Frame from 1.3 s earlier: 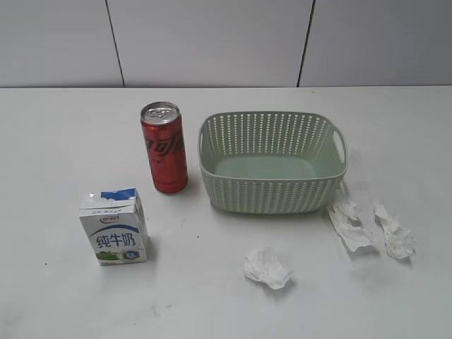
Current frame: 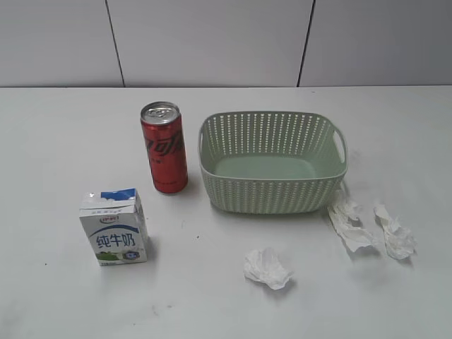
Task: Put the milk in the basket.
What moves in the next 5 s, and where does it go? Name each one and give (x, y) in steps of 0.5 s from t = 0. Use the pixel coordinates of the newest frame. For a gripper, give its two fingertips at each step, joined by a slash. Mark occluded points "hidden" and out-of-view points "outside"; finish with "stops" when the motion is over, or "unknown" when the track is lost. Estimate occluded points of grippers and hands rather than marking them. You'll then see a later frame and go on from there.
white and blue milk carton: (114, 227) (114, 227) (114, 227) (114, 227) (119, 226) (128, 199) (179, 84) (328, 81) (310, 139) (299, 143) (288, 147)
green plastic basket: (273, 162) (273, 162) (273, 162) (273, 162) (273, 162) (273, 162) (273, 162) (274, 159) (285, 138) (282, 142) (279, 145)
robot's right gripper: outside (394, 118)/(423, 97) (227, 123)/(232, 83) (109, 191)/(107, 145) (113, 232)/(113, 191) (138, 222)/(137, 199) (194, 67)/(202, 43) (337, 84)/(351, 73) (311, 120)/(326, 112) (296, 104)/(310, 94) (281, 131)/(293, 120)

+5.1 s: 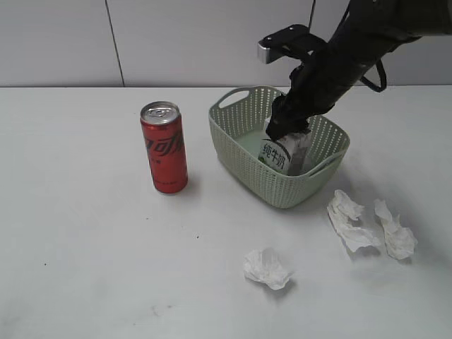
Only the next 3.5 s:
robot's right gripper: (276, 133)/(292, 120) (290, 74)/(319, 57) (409, 50)/(446, 43) outside outside outside outside unknown

